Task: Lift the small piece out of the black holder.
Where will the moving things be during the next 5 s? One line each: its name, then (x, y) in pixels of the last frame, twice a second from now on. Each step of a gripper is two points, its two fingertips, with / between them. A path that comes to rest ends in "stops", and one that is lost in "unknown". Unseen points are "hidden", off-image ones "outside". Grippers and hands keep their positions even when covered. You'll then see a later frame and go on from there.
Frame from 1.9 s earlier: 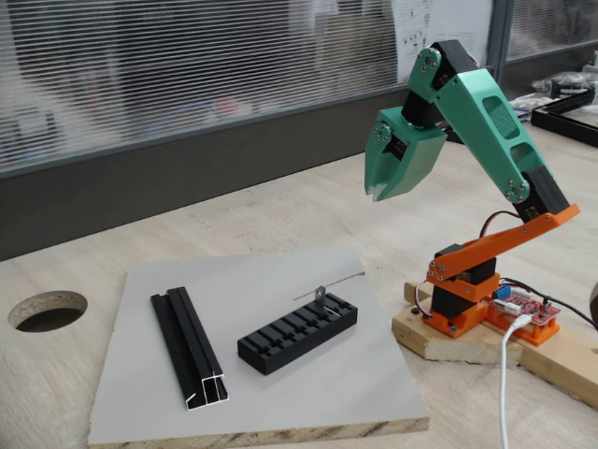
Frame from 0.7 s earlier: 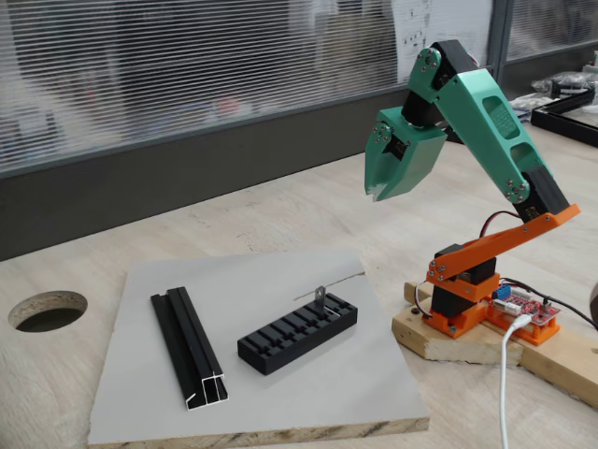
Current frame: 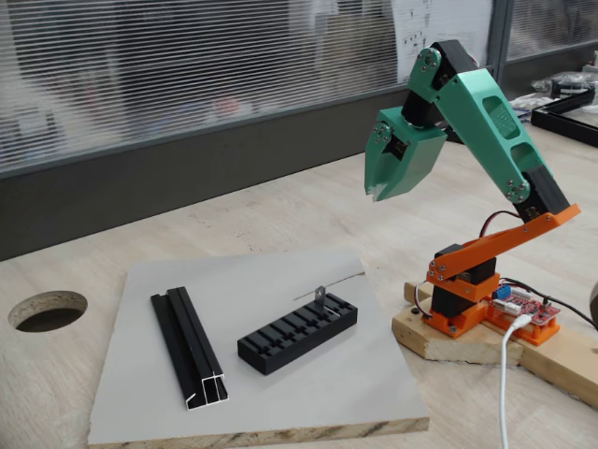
gripper: (404, 212)/(400, 208) (404, 212)/(400, 208) (404, 211)/(401, 208) (404, 211)/(400, 208) (399, 213)/(394, 209) (390, 219)/(384, 219) (385, 227)/(378, 228) (345, 238)/(339, 239) (339, 262)/(333, 264) (324, 277)/(318, 279) (322, 278)/(298, 286)

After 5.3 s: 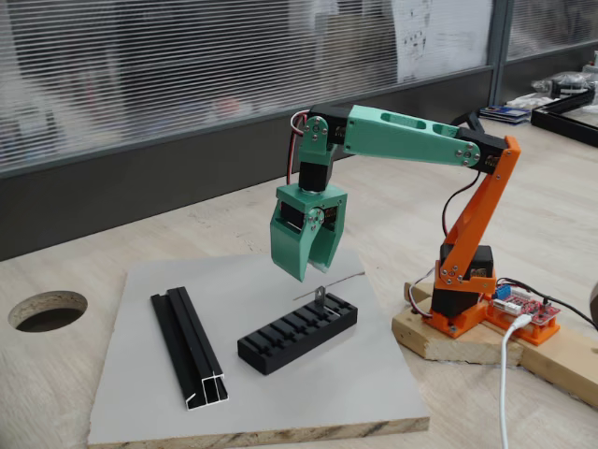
gripper: (322, 278)/(293, 287) (338, 293)/(311, 305) (341, 288)/(312, 298) (340, 287)/(312, 297) (331, 290)/(302, 299) (335, 294)/(309, 305) (323, 293)/(297, 303) (323, 293)/(297, 303) (333, 302)/(307, 313) (332, 301)/(306, 313) (323, 294)/(296, 304)

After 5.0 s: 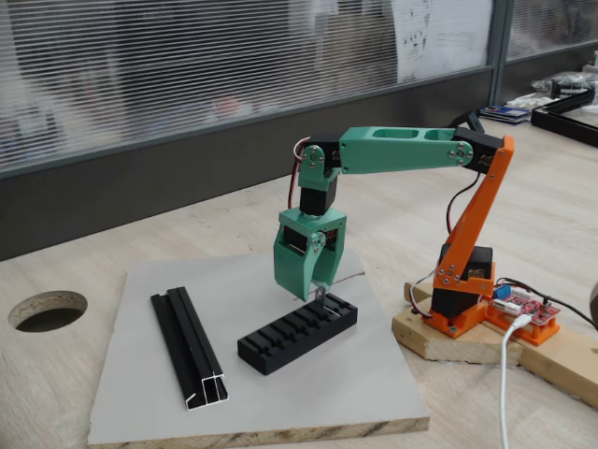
small metal L-bracket: (324, 302) (325, 302) (326, 302) (328, 298) (327, 285) (322, 257) (318, 230) (304, 205) (291, 181) (288, 176) (288, 176)
gripper: (323, 294)/(296, 304) (325, 301)/(298, 312) (326, 301)/(306, 309) (323, 297)/(322, 297) (317, 283)/(315, 284) (309, 246)/(308, 246) (311, 219)/(310, 219) (302, 186)/(301, 186) (285, 162)/(284, 161) stops

